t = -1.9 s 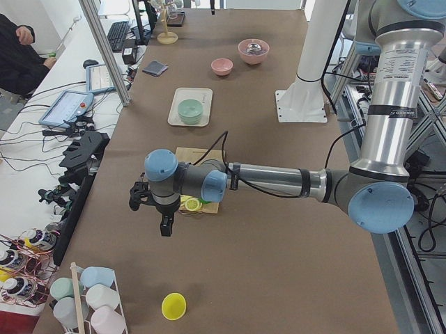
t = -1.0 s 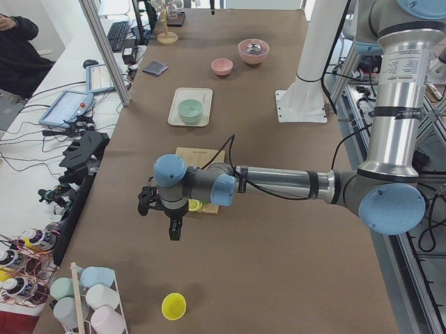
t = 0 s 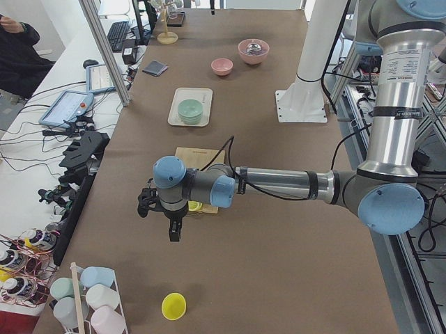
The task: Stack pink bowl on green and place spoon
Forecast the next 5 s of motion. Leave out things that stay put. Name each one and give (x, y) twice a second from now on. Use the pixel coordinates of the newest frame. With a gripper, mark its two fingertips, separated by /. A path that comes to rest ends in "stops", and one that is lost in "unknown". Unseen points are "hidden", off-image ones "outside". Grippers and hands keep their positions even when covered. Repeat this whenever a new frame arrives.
robot's left gripper: (177, 237)/(181, 214) (177, 237)/(180, 213) (177, 237)/(180, 213) (176, 236)/(179, 212) (174, 234)/(178, 211) (173, 233)/(177, 209) (171, 220)/(175, 196) (161, 204)/(168, 181) (158, 202)/(165, 180) (157, 199)/(165, 176) (157, 198)/(165, 176)
robot's right gripper: (214, 15)/(214, 10) (214, 15)/(214, 10) (214, 15)/(214, 10) (214, 15)/(214, 10) (214, 15)/(214, 10) (213, 14)/(213, 10) (206, 16)/(206, 12) (198, 31)/(196, 27) (205, 51)/(202, 48) (214, 61)/(211, 58) (217, 63)/(215, 61)

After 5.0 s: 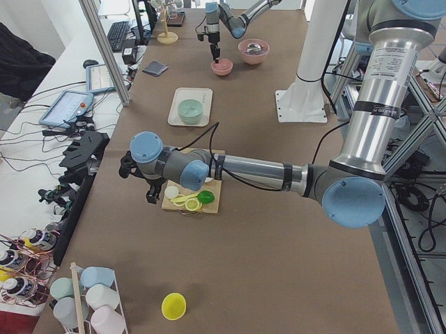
small pink bowl: (222, 67) (215, 64) (209, 61) (202, 59) (200, 58) (198, 58) (198, 57) (197, 58) (198, 61) stops
robot's left gripper: (157, 198)/(165, 176) (156, 192)/(163, 170) (162, 170)/(168, 152) (169, 176)/(175, 159) (177, 179)/(180, 163) (184, 182)/(186, 168) (189, 186)/(192, 173) (191, 185)/(193, 175) stops
robot's right gripper: (217, 63)/(215, 61) (216, 62)/(216, 62) (210, 59)/(210, 59) (202, 55)/(202, 55) (200, 55)/(200, 55) (198, 54)/(198, 54) (198, 54)/(198, 54) (197, 54)/(197, 54) (198, 56)/(198, 56) (198, 59)/(198, 59) (198, 60)/(198, 60)

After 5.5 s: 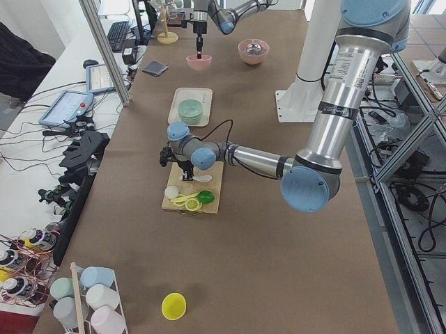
small pink bowl: (199, 62) (200, 68) (198, 76) (192, 87) (191, 94) (190, 99) (190, 100) (190, 100) (190, 101) (190, 103) (190, 106)
white spoon: (197, 178) (196, 166) (195, 158) stops
robot's left gripper: (191, 180)/(192, 177) (189, 172)/(190, 169) (187, 161)/(188, 158) stops
robot's right gripper: (199, 59)/(199, 59) (200, 60)/(200, 59) (199, 73)/(199, 73) (193, 83)/(193, 83) (191, 91)/(192, 91) (191, 95)/(191, 95) stops

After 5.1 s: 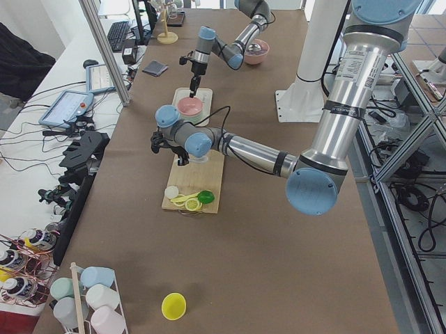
white spoon: (194, 159) (190, 138) (186, 117) (183, 104) (182, 99) (184, 102) (185, 107) hidden hidden (185, 107) (185, 107)
robot's left gripper: (187, 163)/(187, 160) (180, 145)/(181, 141) (177, 117)/(177, 114) (180, 104)/(180, 102) (177, 99)/(177, 96) (179, 100)/(179, 95) (178, 107)/(181, 91) (164, 134)/(171, 117) (158, 174)/(168, 156) (171, 218)/(177, 197) (163, 233)/(171, 210)
robot's right gripper: (190, 97)/(192, 95) (188, 93)/(191, 90) (190, 80)/(192, 78) (194, 72)/(195, 70) (195, 67)/(196, 65) (195, 67)/(196, 64) (190, 56)/(192, 53) (194, 37)/(195, 34) (209, 21)/(209, 15) (215, 10)/(216, 3) (216, 7)/(217, 0)

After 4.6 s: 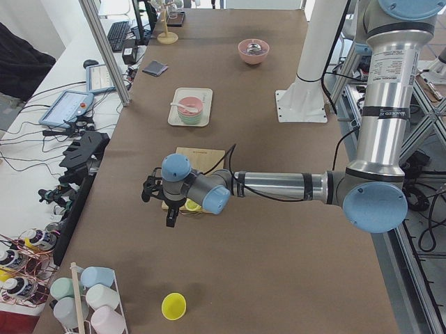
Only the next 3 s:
robot's left gripper: (172, 222)/(178, 200) (161, 232)/(169, 209) (166, 234)/(175, 211) (172, 236)/(181, 213) stops

